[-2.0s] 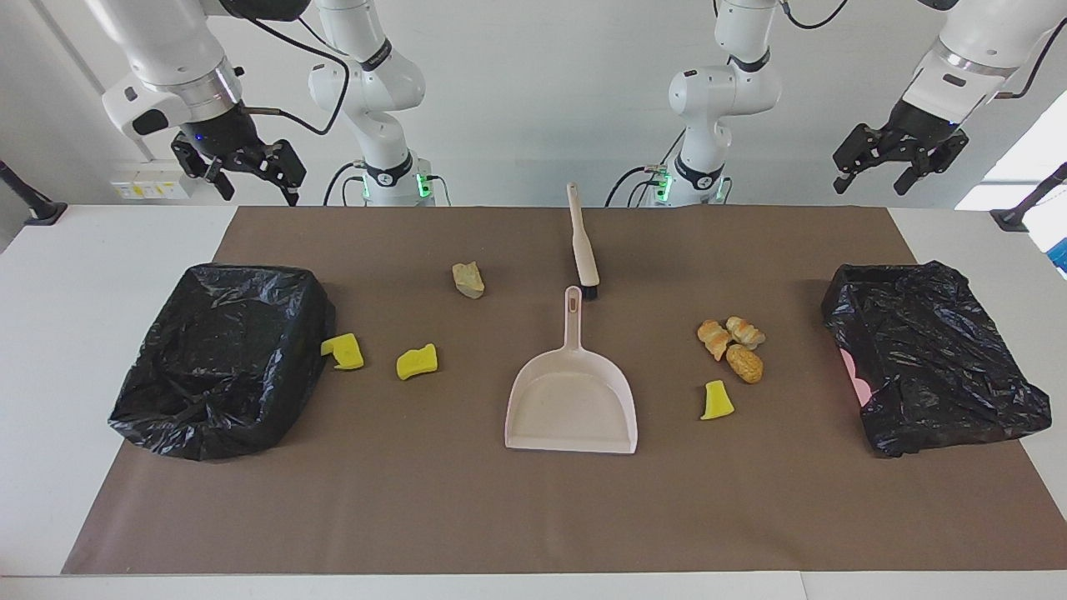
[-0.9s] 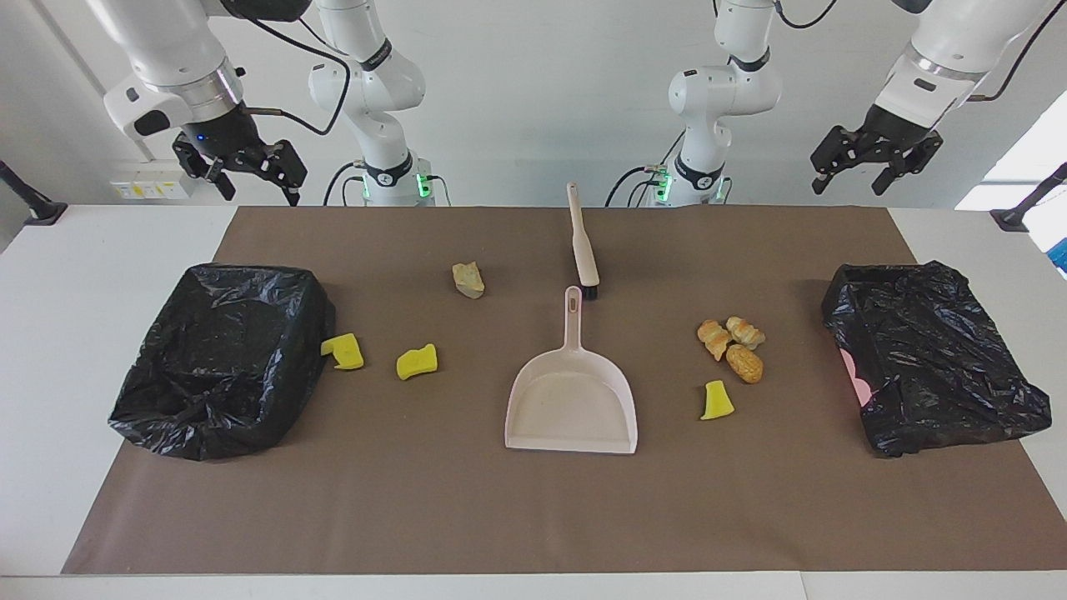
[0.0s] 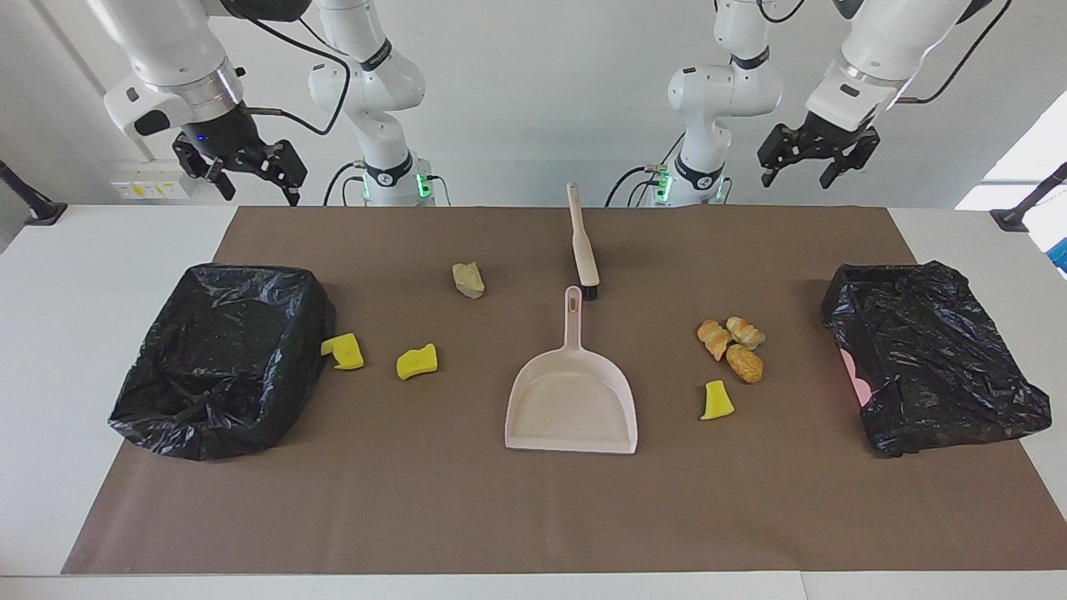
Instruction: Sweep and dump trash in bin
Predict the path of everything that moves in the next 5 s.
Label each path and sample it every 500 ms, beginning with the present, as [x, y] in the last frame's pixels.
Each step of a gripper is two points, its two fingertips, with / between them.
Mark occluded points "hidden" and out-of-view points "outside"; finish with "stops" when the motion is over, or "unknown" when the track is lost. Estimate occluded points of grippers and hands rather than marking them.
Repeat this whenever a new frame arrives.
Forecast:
pink dustpan: [572, 393] [572, 393] [572, 393] [572, 393] [572, 393] [572, 393] [572, 393] [572, 393] [574, 392] [589, 382] [541, 340]
beige hand brush: [584, 248] [584, 248] [584, 248] [584, 248] [584, 248] [590, 246] [613, 238] [651, 226] [703, 232] [774, 255] [798, 286]
robot's left gripper: [670, 195]/[720, 198] [614, 205]/[659, 206] [569, 216]/[609, 216] [558, 217]/[596, 217] [562, 218]/[587, 218] [576, 214]/[586, 214] [601, 204]/[612, 204] [639, 184]/[650, 184] [711, 197]/[722, 194] [782, 232]/[793, 230] [779, 248]/[791, 247]
robot's right gripper: [232, 192]/[292, 197] [278, 217]/[338, 217] [370, 276]/[426, 276] [463, 305]/[514, 307] [515, 324]/[564, 328] [540, 331]/[587, 335] [555, 330]/[585, 332] [557, 330]/[580, 332] [562, 328]/[577, 327] [534, 318]/[547, 309] [474, 312]/[482, 299]

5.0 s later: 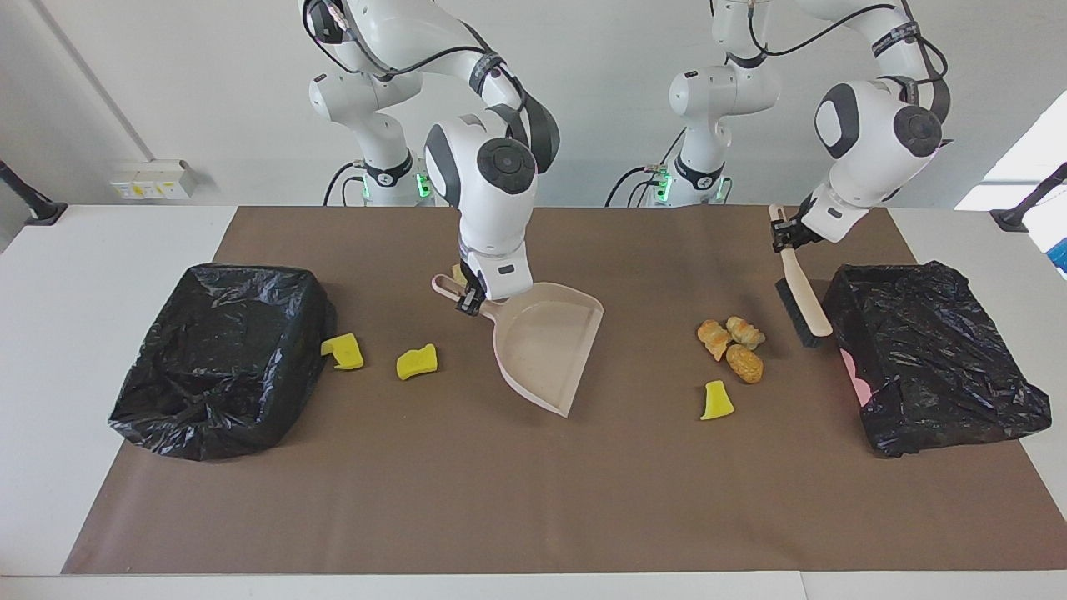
beige hand brush: [799, 287] [777, 304] [750, 315] [722, 326] [652, 318] [612, 310] [602, 308] [688, 316] [754, 344] [768, 380] [717, 376]
striped toy croissant: [714, 338] [712, 338] [691, 337] [669, 336] [602, 322] [578, 310] stops
pale pastry piece: [745, 332] [744, 332] [721, 333] [697, 335] [628, 330] [597, 327] stops
golden bread roll: [744, 363] [743, 363] [725, 365] [707, 367] [636, 361] [603, 359] [594, 358] stops
yellow sponge piece: [717, 400] [717, 400] [715, 401] [713, 402] [704, 402] [704, 402] [704, 402] [704, 402] [704, 402] [704, 402] [683, 394]
robot's left gripper: [778, 248]/[790, 247] [760, 278]/[771, 277] [726, 290]/[737, 289] [682, 288]/[693, 287] [636, 282]/[648, 282] [594, 270]/[605, 271] [587, 269]/[599, 271] [670, 270]/[682, 271] [754, 307]/[768, 307] [746, 340]/[760, 341] [700, 330]/[713, 331]
robot's right gripper: [472, 313]/[480, 299] [465, 314]/[468, 301] [470, 318]/[472, 305] [475, 324]/[477, 311] [480, 329]/[481, 316] stops

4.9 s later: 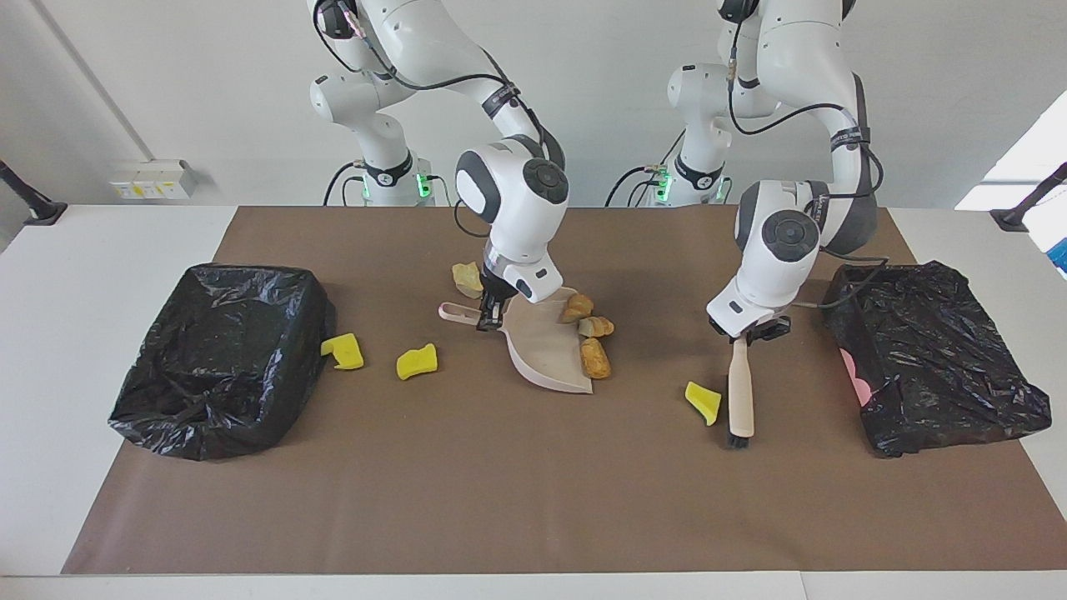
pink dustpan: [540, 335] [552, 337] [556, 337] [554, 338] [542, 345] [529, 344] [487, 340] [387, 334] [282, 318] [186, 308] [148, 313]
beige hand brush: [740, 385] [658, 353] [628, 335] [612, 313] [615, 313] [645, 300] [647, 270] [604, 262] [572, 254] [559, 250] [557, 253]
striped toy croissant: [575, 308] [587, 307] [590, 308] [583, 308] [577, 315] [566, 314] [529, 309] [439, 298] [342, 282] [257, 279] [218, 297]
pale pastry piece: [595, 327] [600, 325] [596, 329] [584, 330] [573, 337] [562, 337] [523, 333] [429, 325] [329, 310] [238, 303] [224, 311]
golden bread roll: [594, 358] [592, 351] [571, 347] [563, 348] [551, 355] [539, 355] [499, 352] [399, 345] [292, 331] [199, 322] [191, 338]
yellow sponge piece: [704, 402] [632, 374] [601, 361] [588, 357] [579, 367] [567, 369] [527, 365] [426, 360] [318, 347] [223, 342] [203, 365]
robot's left gripper: [716, 334]/[729, 336] [645, 309]/[657, 309] [609, 286]/[620, 286] [593, 273]/[604, 273] [590, 271]/[601, 270] [635, 243]/[647, 242] [601, 218]/[613, 217] [565, 222]/[576, 222] [547, 214]/[557, 214] stops
robot's right gripper: [482, 330]/[483, 317] [493, 333]/[493, 320] [496, 334]/[496, 321] [495, 334]/[495, 322] [481, 340]/[482, 327] [457, 342]/[458, 329] [383, 336]/[385, 321] [248, 329]/[253, 313] [134, 303]/[141, 287] [60, 291]/[68, 275] [51, 299]/[58, 282]

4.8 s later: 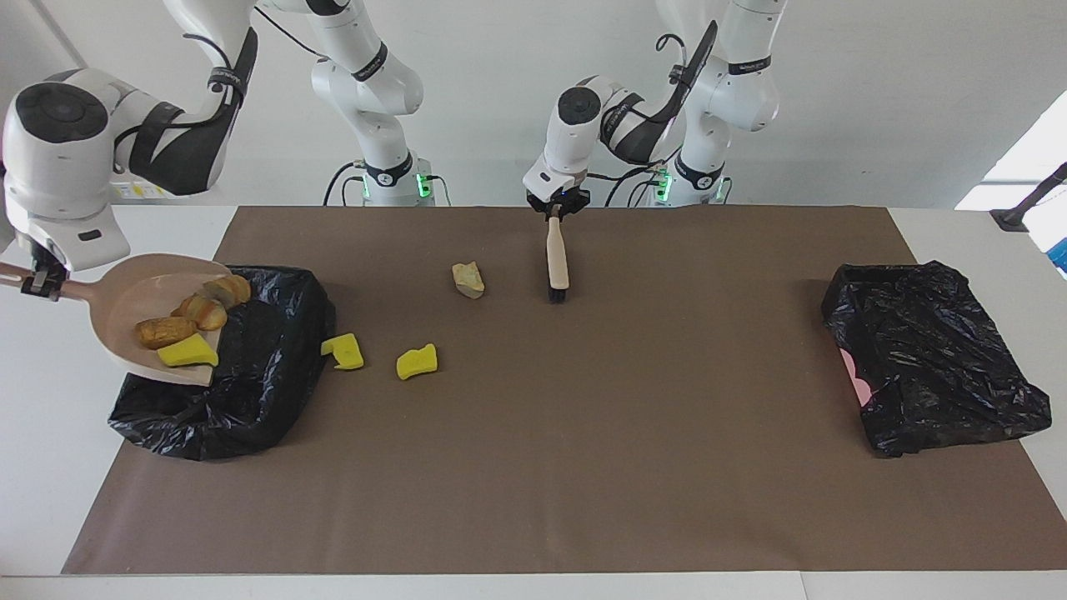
pink dustpan: [148, 315] [148, 310] [138, 300] [138, 294] [182, 305] [261, 330] [328, 352] [412, 367] [495, 377] [532, 389] [547, 402]
striped toy croissant: [227, 292] [208, 303] [219, 306] [242, 303] [247, 302] hidden [245, 303] stops
pale pastry piece: [203, 312] [251, 310] [267, 310] [265, 310] [268, 310] hidden [268, 310] stops
golden bread roll: [165, 330] [224, 349] [249, 356] [250, 355] [250, 355] hidden [250, 355] stops
yellow sponge piece: [188, 352] [223, 382] [236, 393] stops
robot's left gripper: [546, 218]/[557, 218] [548, 220]/[559, 221] [549, 224]/[560, 224] [540, 227]/[574, 228] [582, 263]/[622, 258] [656, 284]/[698, 276] [726, 290]/[769, 281] [799, 280]/[846, 273] [841, 240]/[895, 236] [842, 226]/[897, 222] [841, 226]/[896, 222]
robot's right gripper: [48, 297]/[56, 280] [48, 295]/[54, 278] [29, 278]/[35, 260] [24, 261]/[28, 243] [82, 280]/[90, 265] [169, 298]/[181, 285] [274, 313]/[289, 302] [381, 316]/[398, 309] [468, 312]/[485, 309] [532, 331]/[547, 331] [536, 338]/[552, 338]

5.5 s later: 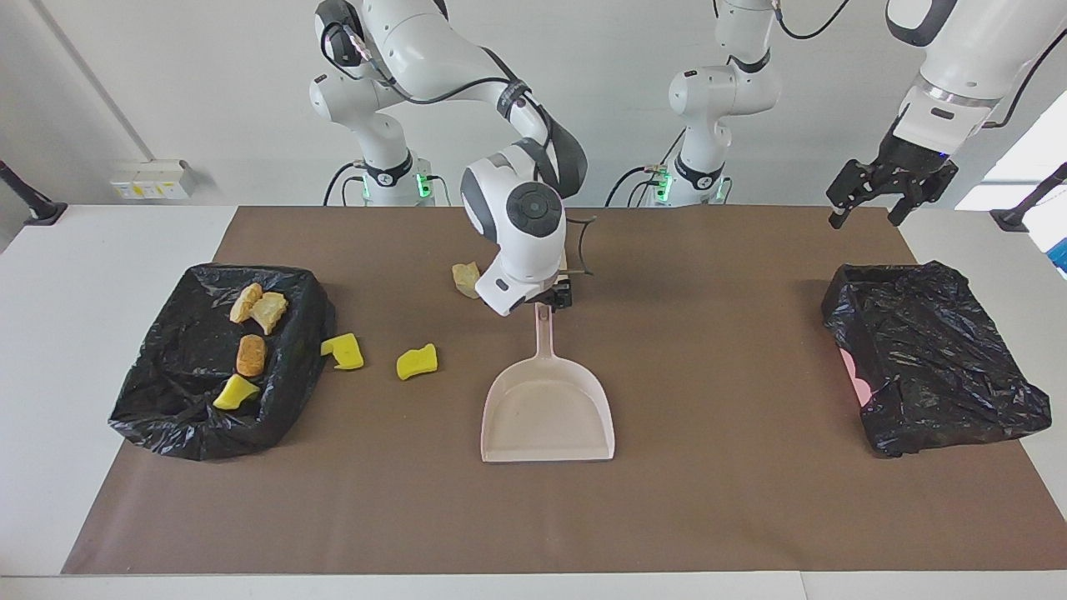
beige hand brush: [557, 255] [557, 255] [557, 255] [557, 255] [557, 255] [551, 252] [498, 260] [428, 284] [381, 293] [343, 290] [347, 294]
robot's left gripper: [839, 225]/[894, 221] [838, 224]/[893, 220] [837, 222]/[892, 219] [835, 222]/[890, 219] [803, 221]/[861, 221] [775, 248]/[833, 249] [732, 285]/[788, 285] [640, 315]/[693, 318] [554, 333]/[603, 340] [522, 330]/[566, 337] [525, 323]/[566, 329]
robot's right gripper: [505, 311]/[551, 312] [497, 258]/[543, 259] [517, 231]/[560, 232] [537, 228]/[569, 230] [548, 221]/[570, 222] [549, 219]/[560, 220] [507, 211]/[518, 213] [433, 244]/[444, 248] [374, 256]/[385, 261] [361, 252]/[372, 257] [382, 264]/[393, 268]

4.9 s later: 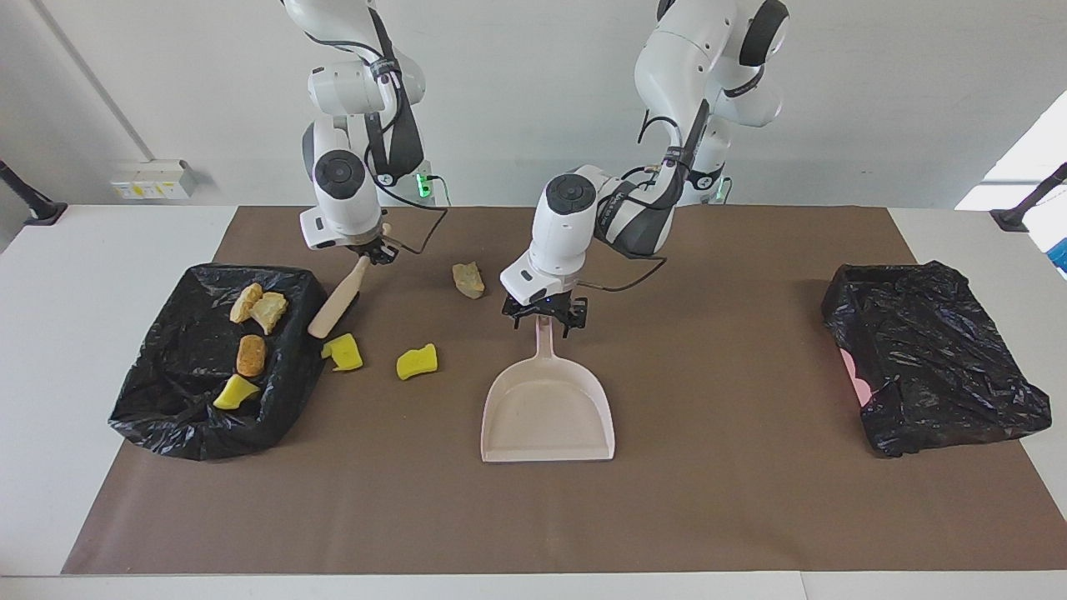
pink dustpan: [547, 402] [547, 402] [556, 403] [576, 392] [580, 363] [574, 347] [574, 347] [574, 345] [581, 322] [574, 285] [569, 283]
beige hand brush: [342, 293] [381, 302] [384, 315] [363, 328] [361, 351] [417, 345] [489, 326] [509, 314] [456, 283] [441, 242] [460, 254]
yellow sponge piece: [343, 352] [377, 374] [387, 375] [387, 375] [399, 374] [448, 362] [523, 330] [544, 321] [551, 299] [547, 263] [540, 262]
yellow sponge piece: [417, 360] [421, 362] [430, 365] [430, 365] [437, 363] [472, 349] [539, 325] [560, 323] [568, 301] [564, 266] [557, 265]
robot's left gripper: [523, 323]/[566, 330] [541, 328]/[557, 330] [588, 329]/[603, 336] [645, 319]/[655, 331] [642, 311]/[649, 324] [639, 305]/[647, 317] [639, 305]/[647, 318] [640, 305]/[647, 318] [651, 280]/[657, 293] [639, 249]/[643, 260] [632, 251]/[637, 262]
robot's right gripper: [376, 263]/[387, 268] [410, 256]/[421, 258] [384, 263]/[397, 264] [338, 296]/[351, 295] [342, 316]/[355, 315] [415, 304]/[427, 304] [491, 282]/[503, 280] [494, 277]/[506, 276] [465, 237]/[477, 239] [460, 202]/[470, 206] [470, 218]/[480, 221]

